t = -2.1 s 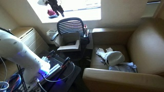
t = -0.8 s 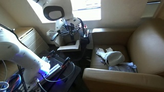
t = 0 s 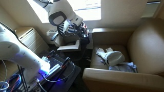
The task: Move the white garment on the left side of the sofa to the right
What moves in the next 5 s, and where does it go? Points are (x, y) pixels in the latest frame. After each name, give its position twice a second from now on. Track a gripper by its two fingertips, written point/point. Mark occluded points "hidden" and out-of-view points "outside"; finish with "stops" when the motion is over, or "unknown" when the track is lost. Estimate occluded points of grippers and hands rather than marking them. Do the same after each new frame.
light grey cap: (115, 58) (115, 58) (115, 58) (115, 58) (115, 58) (115, 58) (115, 58) (115, 58) (117, 57) (118, 56) (118, 56)
gripper: (83, 37)/(83, 30) (85, 47)/(87, 40) (88, 46)/(91, 39) (94, 45)/(98, 38) (95, 53)/(99, 47) (96, 53)/(100, 47) (101, 59)/(105, 53) (102, 62)/(106, 57) (101, 66)/(106, 61) (104, 58)/(108, 53) (103, 56)/(104, 53)

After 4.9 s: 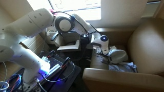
white garment: (107, 53) (107, 53) (107, 53) (107, 53) (107, 53) (109, 51) (115, 44) (117, 37) (108, 42) (98, 55) (99, 65)
light grey cap: (118, 56) (118, 56) (118, 56) (118, 57) (118, 57) (119, 55) (124, 50) (123, 51) (120, 54) stops
gripper: (103, 55)/(105, 52) (103, 57)/(105, 53) (104, 58)/(107, 53) (105, 57)/(107, 54) (106, 55)/(106, 55) (107, 52)/(107, 51) (115, 38)/(115, 37) (119, 25)/(120, 24) (111, 28)/(112, 28) (96, 46)/(97, 46) (98, 63)/(98, 63)

